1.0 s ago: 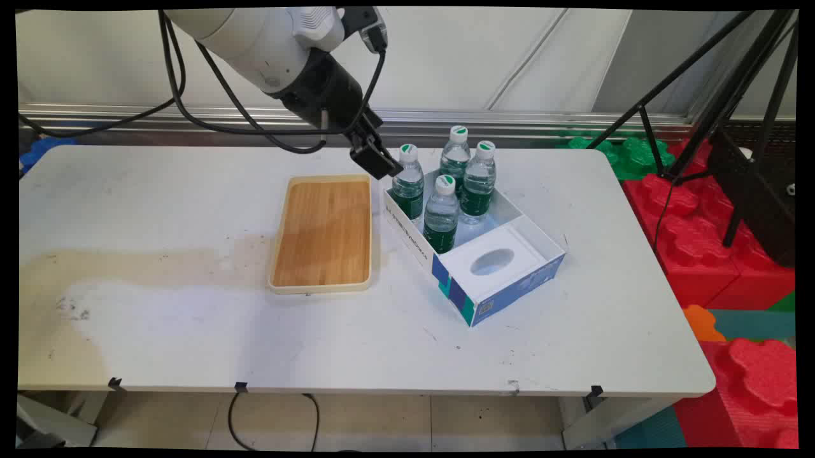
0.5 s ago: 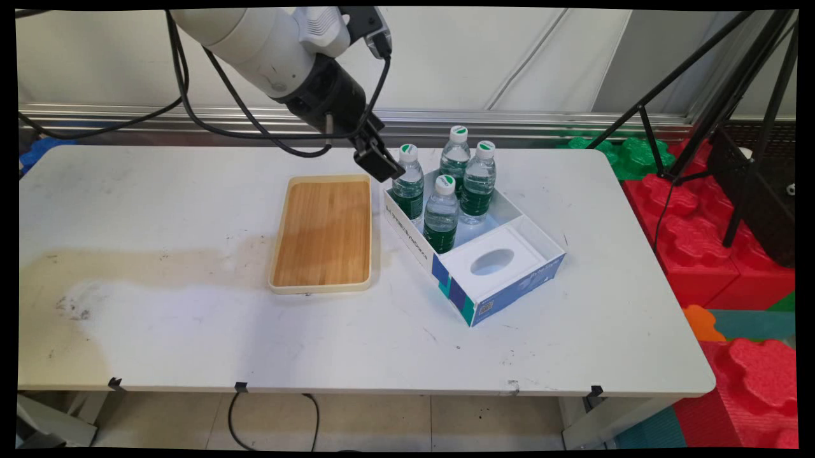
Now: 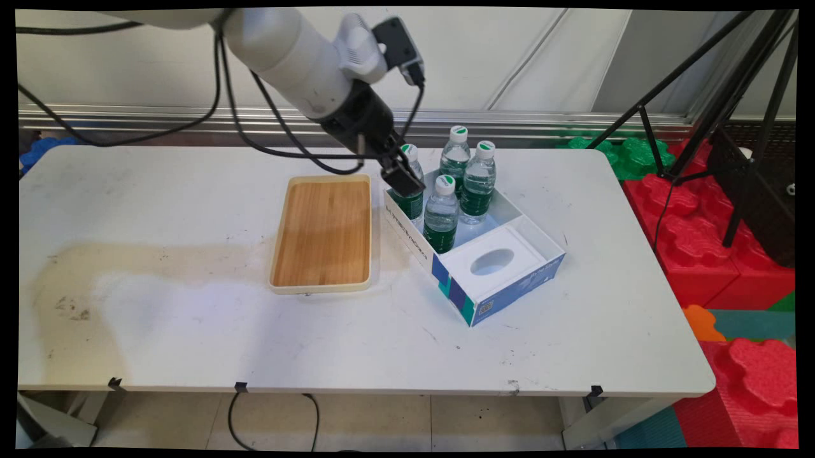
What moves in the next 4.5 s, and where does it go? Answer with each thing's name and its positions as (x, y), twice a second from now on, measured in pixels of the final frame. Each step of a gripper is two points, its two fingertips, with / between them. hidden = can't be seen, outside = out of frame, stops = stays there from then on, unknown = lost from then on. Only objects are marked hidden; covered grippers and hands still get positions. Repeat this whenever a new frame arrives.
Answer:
water bottle with green label: (441, 219) (441, 219) (443, 214) (446, 208) (448, 202) (417, 166) (359, 155) (325, 136) (336, 139) (341, 140)
black robot gripper: (410, 195)/(423, 186) (441, 211)/(450, 198) (451, 212)/(459, 198) (456, 209)/(463, 195) (461, 206)/(467, 192) (430, 171)/(438, 159) (367, 163)/(377, 150) (333, 144)/(344, 131) (343, 145)/(352, 134) (349, 146)/(357, 135)

